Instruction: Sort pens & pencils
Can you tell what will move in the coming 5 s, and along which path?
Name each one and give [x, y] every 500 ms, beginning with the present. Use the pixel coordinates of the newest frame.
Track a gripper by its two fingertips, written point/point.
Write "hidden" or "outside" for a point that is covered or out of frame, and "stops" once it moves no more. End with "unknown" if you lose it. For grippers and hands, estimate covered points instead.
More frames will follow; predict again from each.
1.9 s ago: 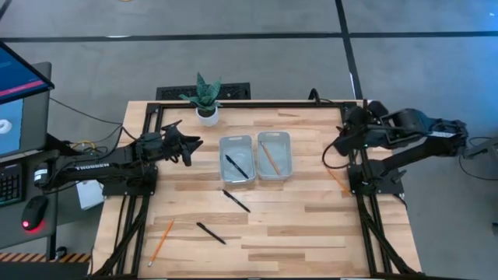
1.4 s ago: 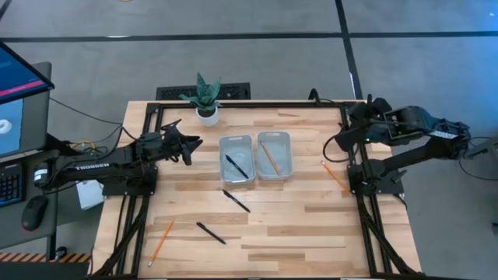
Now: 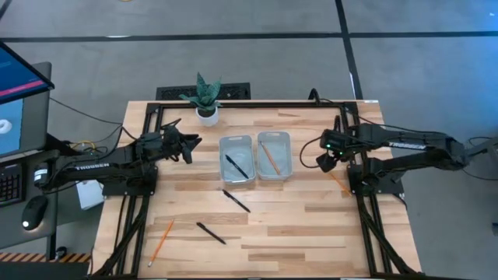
robot's right gripper: [326, 162]/[337, 156] [323, 166]/[334, 158] [324, 166]/[335, 158] [322, 169]/[332, 162] [322, 169]/[332, 162] [323, 173]/[333, 167] stops

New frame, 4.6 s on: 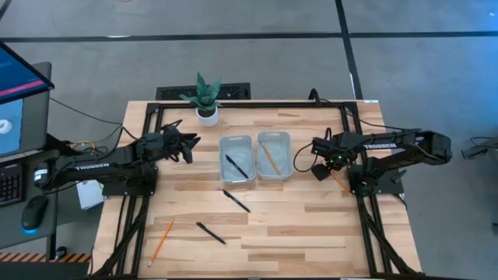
orange pencil: [336, 178] [336, 179] [335, 179] [335, 180] [333, 178] [317, 164] [299, 150] [282, 140] [277, 151] [275, 156] [274, 157]
robot's right gripper: [324, 175]/[335, 169] [327, 174]/[332, 171] [328, 174]/[330, 172] [328, 173]/[330, 172] [324, 170]/[325, 168] [313, 159]/[315, 158] [289, 140]/[291, 139] [279, 133]/[280, 132] [271, 146]/[272, 144] [270, 151]/[272, 150] [270, 152]/[273, 149]

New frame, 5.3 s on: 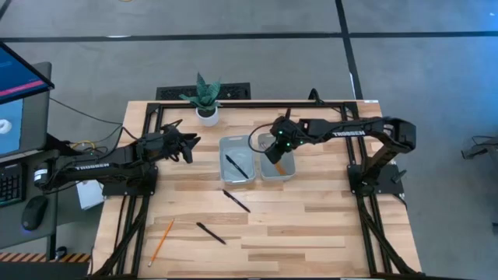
robot's left gripper: [198, 134]/[201, 137] [202, 135]/[204, 138] [203, 135]/[203, 138] [203, 133]/[203, 137] [203, 133]/[204, 140] [208, 136]/[209, 143] [213, 147]/[221, 152] [222, 159]/[229, 166] [216, 171]/[223, 178] [216, 174]/[220, 186] [222, 175]/[224, 188]
robot's right gripper: [270, 152]/[273, 148] [271, 142]/[274, 139] [272, 142]/[275, 139] [269, 154]/[271, 150] [268, 154]/[270, 150] [268, 151]/[270, 147] [268, 151]/[271, 147] [273, 154]/[275, 150] [272, 154]/[275, 151] [272, 162]/[275, 158] [272, 163]/[275, 160]

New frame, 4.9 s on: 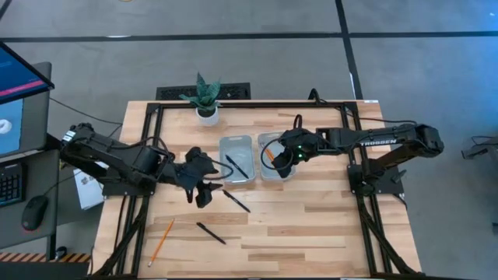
robot's left gripper: [219, 172]/[223, 185] [232, 185]/[228, 198] [237, 192]/[232, 201] [241, 193]/[237, 201] [242, 191]/[239, 199] [242, 192]/[239, 200] [244, 195]/[238, 205] [244, 195]/[238, 205] [242, 197]/[235, 206] stops

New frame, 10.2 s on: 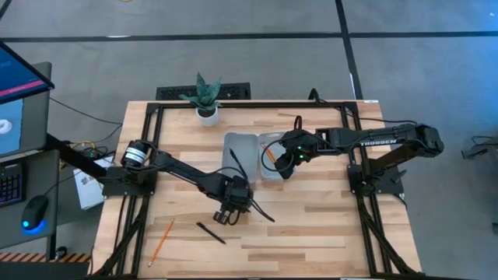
black pen: [237, 201] hidden hidden hidden hidden [238, 159] [241, 162] [241, 163] [241, 163] [240, 163] hidden
robot's left gripper: [238, 202]/[237, 204] [238, 198]/[238, 199] [241, 197]/[240, 198] [235, 179]/[234, 181] [235, 158]/[234, 159] [244, 154]/[243, 155] [245, 159]/[244, 160] [246, 160]/[244, 161] [244, 159]/[243, 161] [237, 154]/[235, 156] [232, 175]/[228, 181]

